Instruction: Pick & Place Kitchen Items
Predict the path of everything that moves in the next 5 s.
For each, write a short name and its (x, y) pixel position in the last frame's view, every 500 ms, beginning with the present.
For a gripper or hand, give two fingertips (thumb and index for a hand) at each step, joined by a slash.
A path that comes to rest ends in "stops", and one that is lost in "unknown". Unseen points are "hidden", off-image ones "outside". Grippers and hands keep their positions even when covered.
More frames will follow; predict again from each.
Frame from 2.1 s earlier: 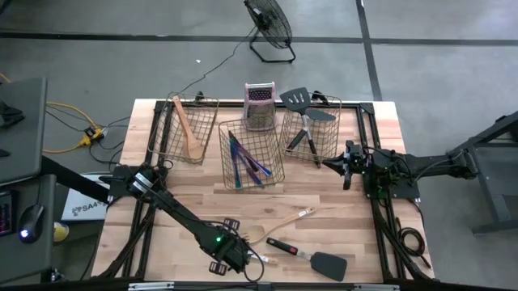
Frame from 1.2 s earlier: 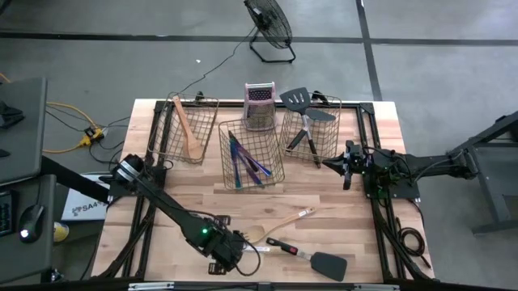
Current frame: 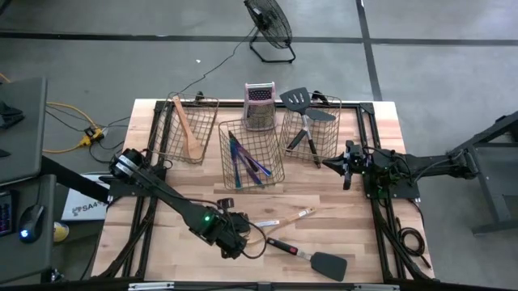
wooden fork with white label: (251, 226) (252, 226) (252, 226) (249, 221) (244, 209) (236, 178) (228, 138) (210, 126) (192, 115) (186, 117) (186, 121)
robot's left gripper: (239, 224)/(239, 229) (241, 222)/(240, 227) (240, 222)/(240, 227) (240, 219)/(240, 224) (235, 206)/(235, 211) (225, 184)/(226, 189) (211, 144)/(214, 149) (193, 116)/(198, 119) (187, 118)/(191, 118) (186, 124)/(190, 123) (185, 129)/(189, 128)

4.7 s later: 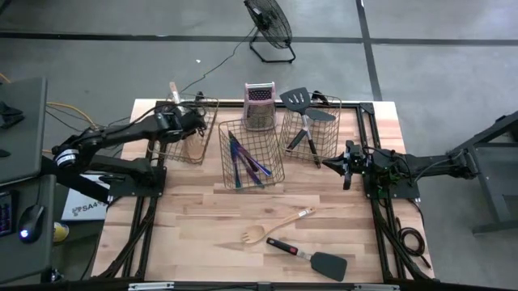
robot's left gripper: (185, 127)/(189, 125) (186, 130)/(190, 129) (186, 132)/(191, 131) (185, 132)/(192, 131) (183, 129)/(195, 128) (193, 130)/(203, 137) (203, 147)/(206, 159) (205, 164)/(204, 176) stops

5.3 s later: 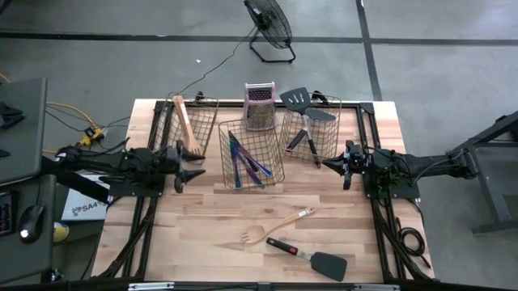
robot's right gripper: (322, 162)/(322, 162) (322, 162)/(322, 162) (323, 161)/(323, 161) (322, 163)/(322, 163) (322, 172)/(322, 172) (320, 185)/(320, 181) (319, 207)/(318, 199) (310, 236)/(310, 227) (308, 255)/(309, 245) (303, 259)/(305, 249) (301, 260)/(303, 250)

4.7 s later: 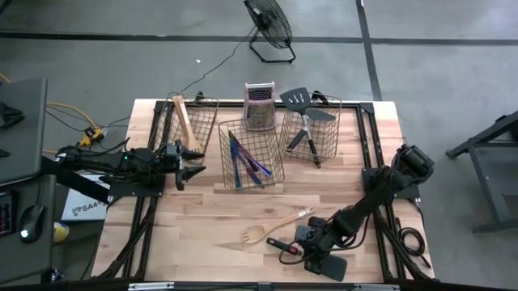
black spatula with red dot: (309, 258) (309, 258) (309, 258) (309, 258) (309, 258) (309, 258) (308, 259) (307, 260) (303, 235) (310, 184) (321, 143)
robot's right gripper: (303, 259)/(304, 249) (301, 260)/(303, 250) (299, 259)/(301, 249) (298, 265)/(299, 255) (297, 261)/(299, 254) (297, 256)/(298, 254) (298, 259)/(298, 259) (297, 261)/(297, 261) (291, 236)/(291, 236) (303, 178)/(303, 178) (313, 139)/(313, 139)

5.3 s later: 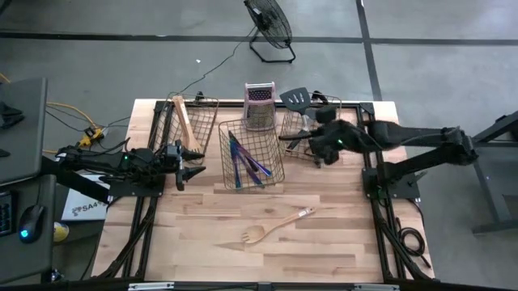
black spatula with red dot: (321, 135) (321, 111) (317, 114) (315, 119) (313, 122) (310, 123) stops
human hand: outside outside (350, 289)/(356, 282) (343, 289)/(347, 281) (338, 285)/(340, 275) (333, 286)/(338, 272) (337, 288)/(349, 281) outside outside outside outside
robot's right gripper: (309, 133)/(309, 133) (312, 113)/(312, 113) (308, 117)/(308, 117) (307, 124)/(307, 124) (305, 125)/(305, 125) (304, 129)/(302, 127) (304, 124)/(301, 118) (303, 123)/(302, 115) (295, 145)/(294, 137) (307, 187)/(303, 180) (316, 208)/(311, 201)

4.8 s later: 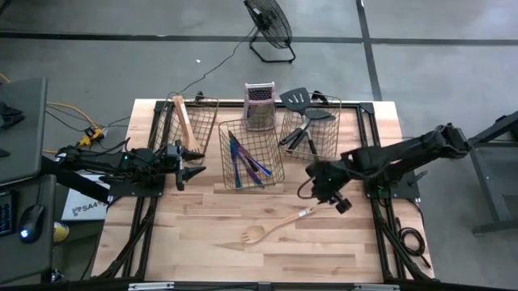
wooden spork with round head: (277, 225) (277, 225) (277, 225) (277, 225) (277, 225) (276, 223) (274, 217) (271, 209) (266, 197) (260, 169) (259, 146)
robot's left gripper: (204, 155)/(205, 167) (204, 155)/(205, 167) (204, 155)/(205, 167) (204, 155)/(205, 167) (204, 155)/(205, 167) (204, 155)/(205, 167) (204, 155)/(205, 167) (204, 155)/(205, 167) (204, 154)/(205, 165) (202, 148)/(201, 155) (214, 150)/(212, 158)
robot's right gripper: (317, 202)/(312, 196) (311, 214)/(306, 206) (311, 215)/(306, 203) (313, 220)/(308, 207) (312, 216)/(308, 206) (311, 212)/(309, 208) (312, 214)/(311, 210) (313, 218)/(313, 213) (303, 211)/(303, 206) (287, 195)/(286, 191) (279, 177)/(279, 173)

